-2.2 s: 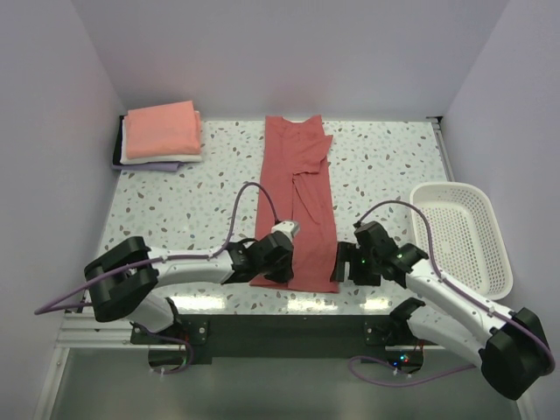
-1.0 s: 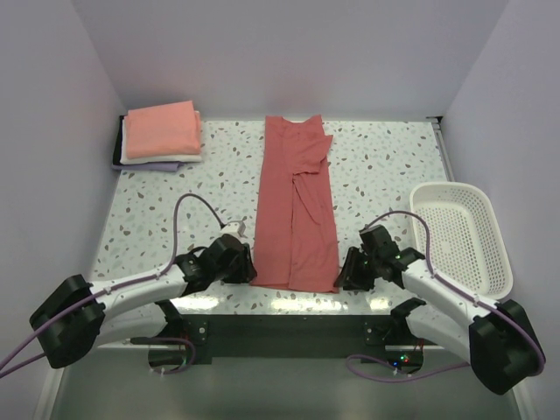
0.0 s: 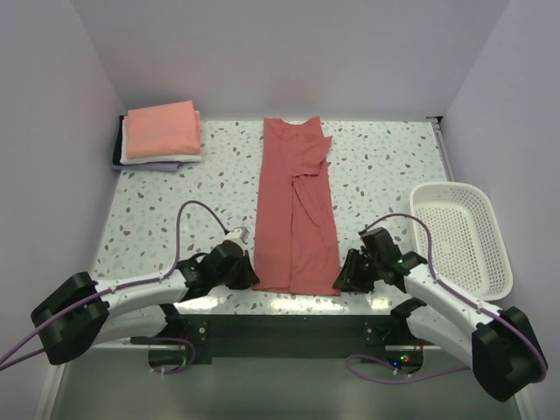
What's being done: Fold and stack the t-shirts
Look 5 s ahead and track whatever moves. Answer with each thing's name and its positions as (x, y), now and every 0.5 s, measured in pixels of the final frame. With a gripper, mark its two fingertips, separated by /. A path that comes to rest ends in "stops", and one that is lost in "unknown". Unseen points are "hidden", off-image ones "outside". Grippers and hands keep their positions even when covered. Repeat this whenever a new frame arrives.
red t-shirt: (297, 208) (296, 210) (296, 207) (295, 191) (295, 181) (294, 177) stops
robot's left gripper: (257, 280)/(258, 280) (259, 287)/(259, 287) (266, 270)/(267, 270) (268, 221)/(268, 221) (263, 193)/(264, 193) (263, 182)/(264, 182) (252, 185)/(266, 179) (256, 181)/(262, 179) (270, 194)/(270, 194) (267, 177)/(267, 177) (267, 178)/(267, 178)
robot's right gripper: (333, 286)/(341, 289) (336, 291)/(336, 291) (330, 269)/(331, 269) (316, 218)/(316, 218) (319, 195)/(319, 195) (323, 183)/(323, 183) (324, 176)/(330, 181) (327, 169)/(336, 175) (315, 181)/(323, 186) (313, 177)/(322, 181) (315, 173)/(322, 177)

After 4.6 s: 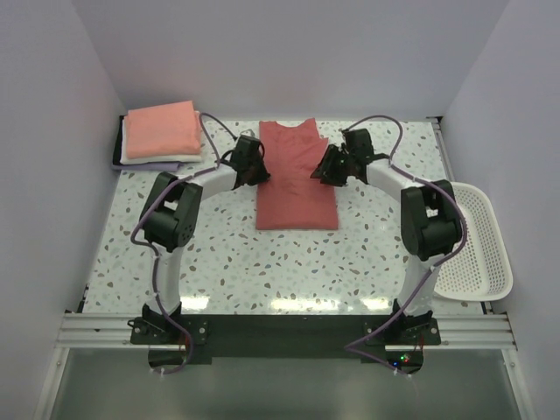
robot's left gripper: (268, 177)/(268, 177) (267, 178)/(267, 178) (263, 178)/(263, 178) (258, 160)/(258, 160) (265, 193)/(265, 193) (262, 198)/(262, 198) (259, 190)/(262, 189) (250, 226)/(259, 222) (252, 232)/(260, 228) (257, 231)/(264, 228) (260, 231)/(264, 229)
robot's right gripper: (312, 176)/(321, 181) (319, 174)/(326, 178) (322, 172)/(329, 176) (317, 162)/(324, 167) (284, 171)/(290, 175) (286, 171)/(292, 176) (307, 158)/(313, 163) (329, 206)/(337, 212) (335, 222)/(342, 227) stops

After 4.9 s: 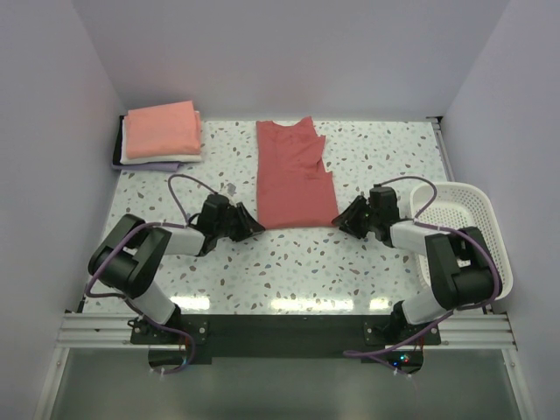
red t-shirt: (295, 175) (295, 175) (295, 175) (295, 175) (295, 176) (292, 188) (295, 213) (296, 210) (296, 200) (294, 188) (293, 175)
robot's left gripper: (260, 231)/(264, 229) (261, 230)/(263, 229) (260, 230)/(265, 228) (260, 228)/(267, 225) (263, 226)/(263, 226) (256, 239)/(256, 239) (250, 261)/(251, 261) (253, 256)/(253, 256) (264, 208)/(264, 208) (262, 164)/(262, 163) (262, 148)/(263, 147)
robot's right gripper: (333, 221)/(340, 227) (333, 220)/(337, 224) (335, 223)/(335, 223) (335, 223)/(335, 223) (335, 224)/(335, 224) (337, 230)/(337, 230) (344, 255)/(344, 255) (345, 257)/(345, 257) (339, 215)/(339, 215) (326, 160)/(326, 160) (324, 144)/(325, 146)

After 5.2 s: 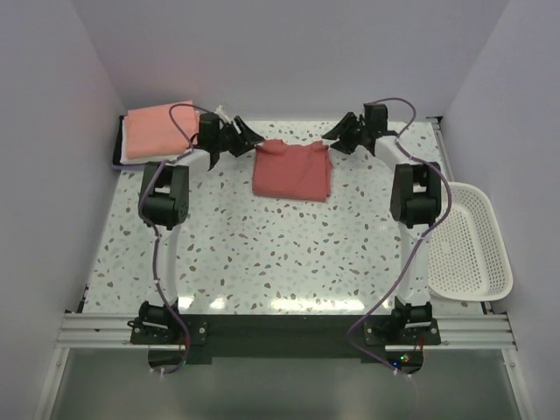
red t-shirt: (292, 171) (292, 171) (292, 170) (292, 181) (293, 205) (292, 228) stops
robot's left gripper: (255, 146)/(263, 139) (265, 142)/(265, 142) (275, 172)/(275, 172) (273, 176)/(273, 176) (273, 206)/(273, 206) (267, 231)/(267, 231) (269, 209)/(269, 209) (261, 205)/(261, 205) (258, 195)/(259, 195) (248, 225)/(258, 221) (248, 227)/(263, 222)
robot's right gripper: (324, 137)/(331, 145) (308, 145)/(315, 152) (292, 149)/(298, 154) (295, 153)/(301, 159) (295, 178)/(301, 184) (294, 207)/(301, 212) (295, 201)/(302, 206) (306, 197)/(312, 202) (304, 192)/(311, 197) (281, 240)/(288, 244) (282, 230)/(289, 233)

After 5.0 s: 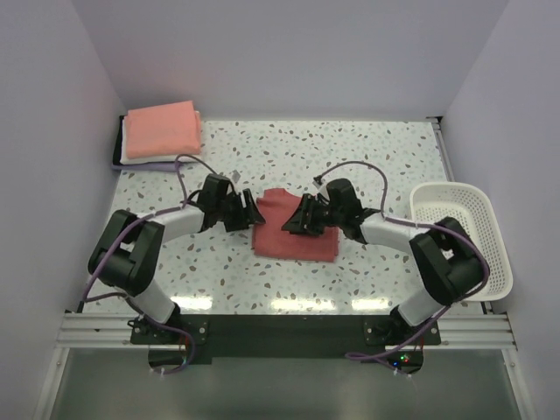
red t-shirt: (296, 226) (287, 217) (278, 209) (265, 196) (232, 160) (203, 125) (193, 108) (189, 105) (180, 104) (172, 115) (165, 125)
robot's left gripper: (248, 226)/(264, 221) (261, 220)/(272, 217) (267, 215)/(267, 215) (236, 176)/(236, 176) (204, 132)/(204, 132) (193, 102)/(193, 102) (185, 91)/(185, 91) (181, 86)/(182, 86) (172, 85)/(172, 85) (153, 87)/(154, 87) (117, 114)/(143, 111)
robot's right gripper: (282, 228)/(290, 231) (294, 214)/(303, 216) (298, 218)/(307, 220) (304, 222)/(314, 223) (307, 226)/(317, 227) (306, 230)/(316, 231) (304, 227)/(313, 227) (303, 226)/(313, 227) (302, 224)/(312, 225) (300, 221)/(310, 222) (299, 220)/(311, 221)

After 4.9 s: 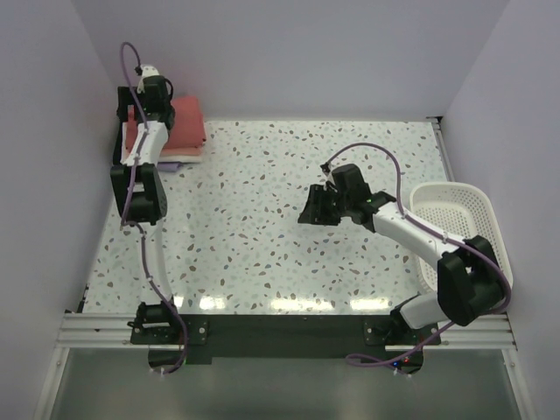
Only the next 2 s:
robot's left gripper: (120, 112)/(145, 110) (129, 117)/(157, 107) (204, 165)/(233, 158) (233, 220)/(263, 221) (238, 214)/(267, 216)
robot's right gripper: (299, 220)/(310, 221) (301, 216)/(314, 217) (308, 215)/(320, 215) (319, 220)/(333, 220) (328, 219)/(341, 220)

